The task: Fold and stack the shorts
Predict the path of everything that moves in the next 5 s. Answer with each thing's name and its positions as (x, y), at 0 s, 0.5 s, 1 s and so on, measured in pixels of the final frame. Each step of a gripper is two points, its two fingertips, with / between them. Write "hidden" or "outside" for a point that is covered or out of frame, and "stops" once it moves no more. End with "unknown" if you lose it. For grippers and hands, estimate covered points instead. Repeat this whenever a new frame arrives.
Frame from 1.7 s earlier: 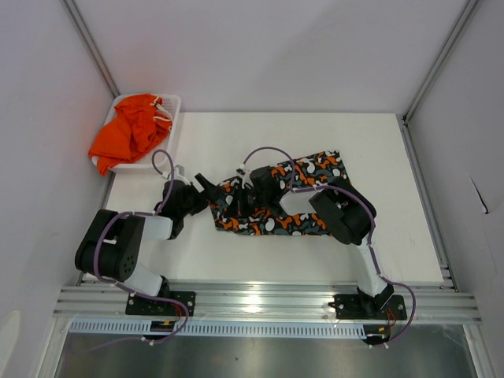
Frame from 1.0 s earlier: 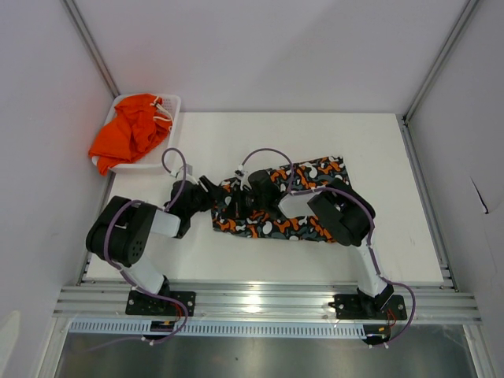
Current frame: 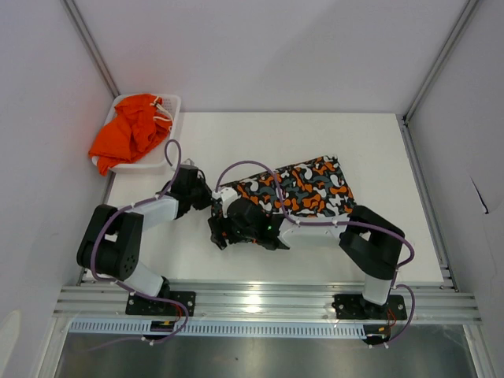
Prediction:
camouflage patterned shorts: (288, 200) (287, 200) (285, 199) (275, 202) (262, 205) (249, 208) (248, 208) (248, 208) (249, 208) (251, 208) (255, 208)
robot's left gripper: (216, 200)/(218, 199) (213, 203)/(215, 202) (212, 204)/(213, 203) (210, 191)/(211, 190) (203, 171)/(205, 171) (194, 164)/(196, 164) (194, 166)/(196, 165) (194, 164)/(197, 164) (200, 163)/(202, 162) (213, 164)/(215, 164) (220, 163)/(222, 162)
robot's right gripper: (213, 238)/(228, 226) (214, 232)/(235, 220) (217, 236)/(236, 224) (256, 207)/(259, 206) (254, 228)/(254, 228) (236, 226)/(236, 226) (235, 192)/(235, 192) (244, 191)/(244, 191) (244, 184)/(244, 184) (239, 184)/(239, 184) (239, 181)/(239, 181)

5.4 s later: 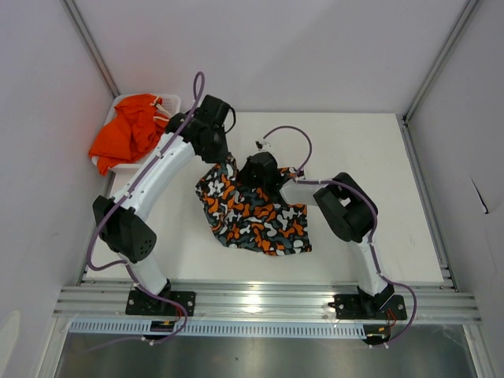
camouflage patterned shorts: (255, 207) (256, 207) (257, 207) (258, 207) (252, 208) (238, 210) (229, 213) (230, 214) (234, 214) stops
robot's left gripper: (222, 161)/(224, 161) (227, 157)/(229, 156) (229, 158)/(231, 158) (238, 160)/(240, 159) (244, 167)/(246, 166) (227, 166)/(229, 165) (225, 177)/(227, 177) (231, 180)/(233, 180) (239, 182)/(247, 180) (249, 183)/(277, 176) (226, 207)/(253, 206)
robot's right gripper: (236, 177)/(236, 177) (236, 178)/(237, 178) (271, 156)/(275, 157) (295, 196)/(299, 197) (291, 212)/(294, 212) (252, 221)/(255, 221) (262, 214)/(269, 215) (268, 210)/(274, 211) (272, 210)/(278, 211) (274, 212)/(286, 216) (264, 204)/(275, 208)

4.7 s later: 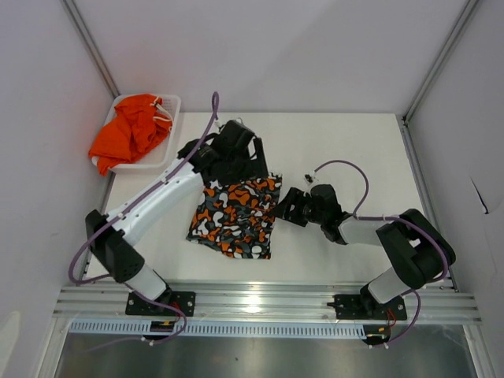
robot's left gripper: (238, 181)/(266, 175) (227, 212)/(254, 214) (239, 211)/(265, 215) (240, 217)/(261, 222) (240, 220)/(256, 223) stops
robot's right gripper: (270, 211)/(282, 215) (263, 205)/(274, 210) (265, 206)/(276, 212) (265, 207)/(275, 213) (264, 208)/(274, 215) (264, 204)/(276, 212) (260, 209)/(271, 217) (256, 208)/(265, 215) (254, 209)/(263, 215) (254, 206)/(264, 211) (248, 214)/(257, 219)

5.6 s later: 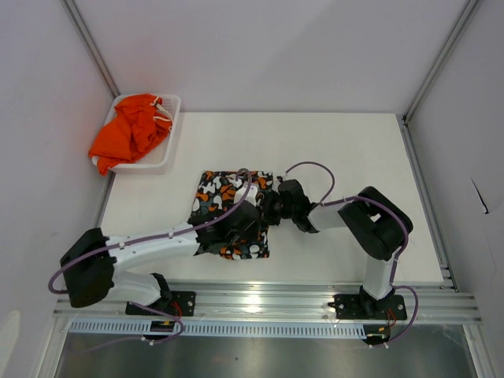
camouflage patterned shorts: (231, 214) (230, 212) (230, 211) (231, 211) (233, 210) (237, 206) (242, 202) (248, 197) stops
robot's left gripper: (244, 223)/(259, 227) (245, 238)/(255, 242) (247, 244)/(255, 247) (250, 243)/(258, 245) (250, 243)/(258, 245) (251, 244)/(258, 246) (247, 236)/(265, 241) (211, 216)/(230, 214) (213, 219)/(229, 216) (215, 230)/(227, 228) (235, 242)/(247, 241)
robot's right gripper: (248, 217)/(249, 218) (246, 214)/(247, 214) (247, 212)/(248, 212) (249, 204)/(250, 204) (255, 205)/(256, 205) (260, 212)/(261, 212) (264, 206)/(265, 206) (261, 179)/(281, 184) (262, 202)/(282, 216) (255, 218)/(269, 238) (258, 228)/(272, 247)

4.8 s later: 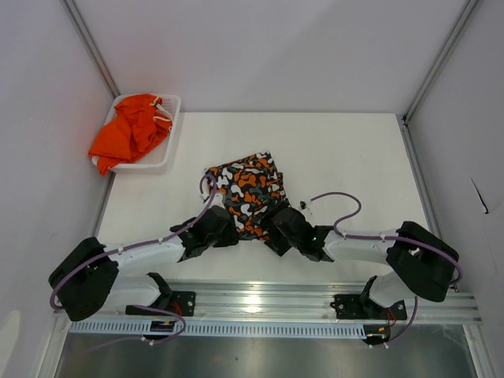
camouflage patterned shorts: (248, 196) (250, 199) (252, 197) (267, 187) (281, 178) (282, 178) (282, 179) (302, 202) (323, 223) (325, 225) (329, 235)
robot's left gripper: (226, 236)/(238, 235) (237, 239)/(254, 239) (222, 225)/(240, 223) (218, 229)/(236, 228) (218, 230)/(235, 228) (210, 229)/(228, 227) (208, 229)/(226, 227) (212, 227)/(230, 225) stops
robot's right gripper: (252, 221)/(265, 240) (264, 227)/(279, 244) (255, 224)/(265, 234) (309, 200)/(309, 200) (331, 174)/(345, 181) (272, 161)/(292, 162) (267, 175)/(286, 173) (301, 215)/(322, 212) (292, 204)/(319, 199) (269, 201)/(291, 191) (286, 212)/(307, 206)

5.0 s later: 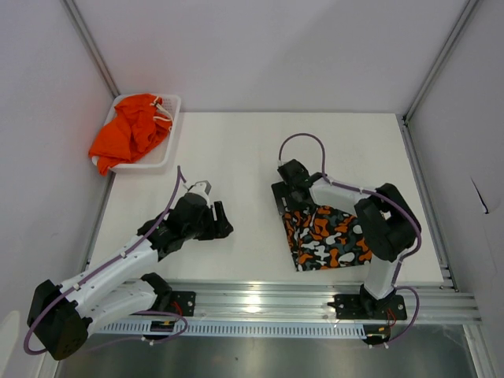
camouflage patterned shorts: (328, 235) (362, 250) (368, 246) stops
orange drawstring shorts: (131, 133) (131, 133) (131, 133) (131, 133) (131, 133) (131, 133) (131, 134) (132, 132) (134, 129) (138, 143) (159, 176)
robot's left gripper: (214, 229)/(231, 228) (214, 230)/(231, 228) (213, 225)/(231, 224) (161, 176)/(181, 159) (145, 139)/(153, 115) (150, 143)/(152, 123) (152, 144)/(152, 136) (148, 132)/(148, 132) (168, 82)/(168, 82) (115, 62)/(115, 62) (204, 97)/(204, 97)
robot's right gripper: (284, 211)/(305, 205) (314, 218)/(337, 215) (322, 209)/(348, 207) (298, 187)/(325, 187) (289, 201)/(315, 200) (283, 201)/(309, 200) (284, 201)/(310, 200) (284, 201)/(310, 200) (283, 199)/(310, 198) (285, 198)/(312, 197) (287, 197)/(313, 196)

